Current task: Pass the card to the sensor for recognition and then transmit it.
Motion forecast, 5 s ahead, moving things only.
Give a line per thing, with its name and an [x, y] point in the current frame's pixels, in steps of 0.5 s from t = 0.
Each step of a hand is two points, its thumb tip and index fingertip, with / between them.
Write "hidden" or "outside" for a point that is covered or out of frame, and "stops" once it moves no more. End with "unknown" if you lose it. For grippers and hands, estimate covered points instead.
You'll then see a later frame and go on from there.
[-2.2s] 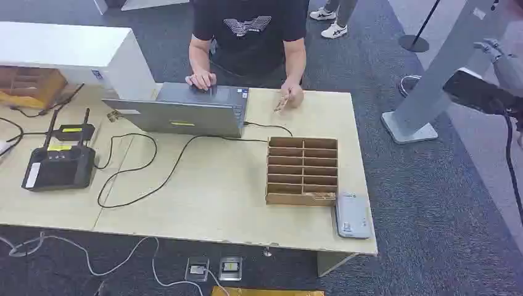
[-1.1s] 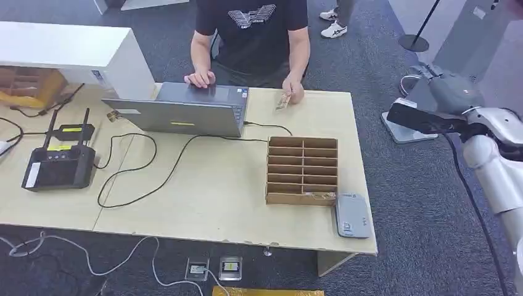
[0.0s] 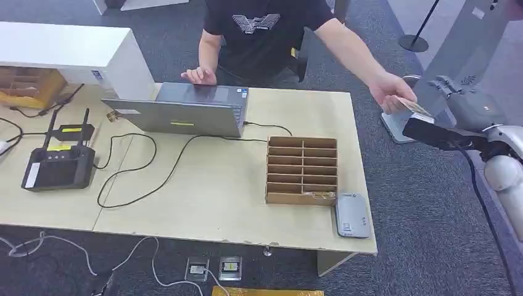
yellow patterned card: [414, 107] [431, 119] [432, 114] [427, 107] [418, 115] [400, 135] [389, 151] [383, 170] [378, 182] [373, 191] [372, 196]
right robot hand: [430, 120]/[428, 82] [431, 122]/[429, 81] [432, 116]/[425, 93] [429, 110]/[424, 104] [419, 118]/[415, 113] [400, 138]/[396, 133] [388, 155]/[385, 150] [382, 174]/[379, 169] [377, 185]/[373, 180] [372, 194]/[368, 189] [371, 199]/[367, 194]
human hand on the right: [413, 101]/[405, 107] [431, 115]/[420, 120] [423, 112]/[414, 119] [378, 114]/[375, 122] [320, 124]/[325, 129] [316, 125]/[322, 129] stops

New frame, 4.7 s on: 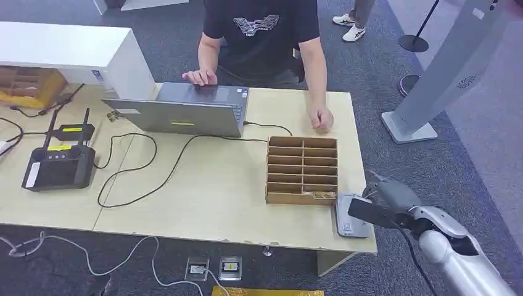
yellow patterned card: [371, 195] [373, 196] [374, 198] [376, 199] [391, 173] [401, 132] [371, 124] [341, 116] [328, 114] [298, 92] [289, 105]
right robot hand: [370, 198]/[366, 193] [371, 199]/[368, 195] [373, 201]/[369, 196] [374, 202]/[371, 197] [389, 177]/[386, 172] [399, 136]/[395, 132] [369, 128]/[364, 124] [338, 121]/[334, 116] [326, 119]/[321, 114] [320, 123]/[321, 93] [317, 121]/[328, 87]
human hand on the right: [315, 125]/[320, 129] [315, 125]/[320, 129] [314, 125]/[319, 129] [313, 125]/[318, 129] [313, 125]/[318, 129] [315, 123]/[320, 127] [317, 118]/[322, 122] [319, 112]/[325, 117] [320, 111]/[326, 115] [303, 88]/[309, 93] [297, 98]/[302, 103]

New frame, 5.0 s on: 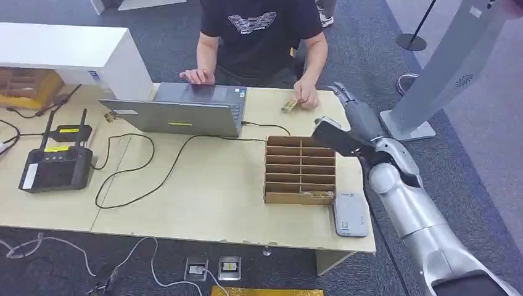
right robot hand: [317, 121]/[328, 87] [329, 115]/[338, 82] [338, 110]/[345, 78] [339, 111]/[346, 80] [339, 111]/[346, 79] [337, 119]/[345, 86] [356, 155]/[364, 116] [365, 175]/[372, 129] [372, 190]/[383, 142] [367, 182]/[387, 141] [358, 184]/[377, 148]
human hand on the right: [297, 98]/[302, 103] [292, 104]/[295, 110] [287, 108]/[289, 115] stops

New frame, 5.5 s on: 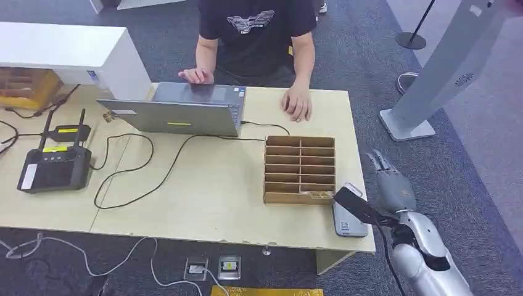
right robot hand: [348, 186]/[367, 154] [344, 193]/[362, 160] [341, 203]/[358, 167] [333, 206]/[349, 166] [325, 206]/[335, 162] [322, 198]/[328, 155] [316, 200]/[321, 159] [315, 202]/[319, 162] [316, 203]/[319, 163] stops

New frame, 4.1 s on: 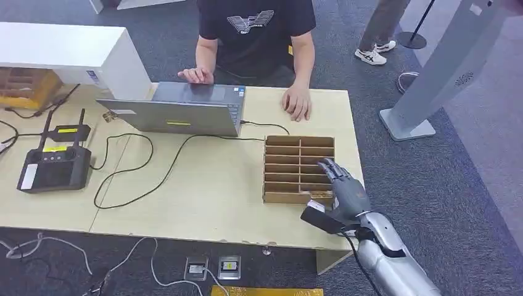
yellow patterned card: [322, 195] [322, 195] [322, 195] [321, 195] [319, 195] [317, 194] [316, 194] [314, 195] [314, 192] [307, 141] [312, 125]
right robot hand: [316, 204]/[319, 164] [316, 205]/[317, 164] [315, 207]/[316, 165] [315, 206]/[315, 169] [315, 202]/[314, 178] [315, 199]/[312, 186] [315, 196]/[311, 191] [315, 196]/[310, 192] [315, 195]/[310, 191] [311, 146]/[303, 142] [315, 131]/[307, 128]
human hand on the right: [284, 109]/[288, 114] [284, 109]/[288, 114] [284, 109]/[288, 114] [284, 109]/[288, 114] [284, 109]/[288, 114] [284, 109]/[288, 114] [285, 109]/[289, 114] [284, 109]/[288, 114] [284, 109]/[288, 114] [285, 109]/[289, 113] [282, 86]/[289, 96]

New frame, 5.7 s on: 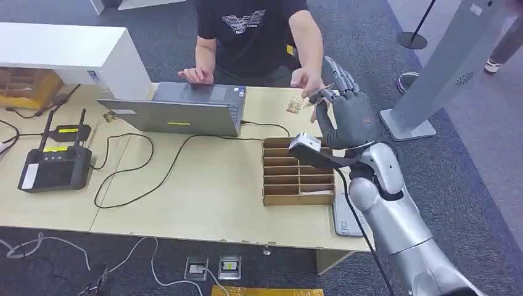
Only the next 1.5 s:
yellow patterned card: [318, 96] [310, 90] [303, 86] [296, 93]
right robot hand: [320, 103]/[311, 100] [312, 93]/[304, 90] [305, 109]/[306, 81] [295, 121]/[308, 74]
human hand on the right: [293, 84]/[305, 96] [297, 79]/[306, 90] [302, 80]/[308, 88] [304, 92]/[308, 98]

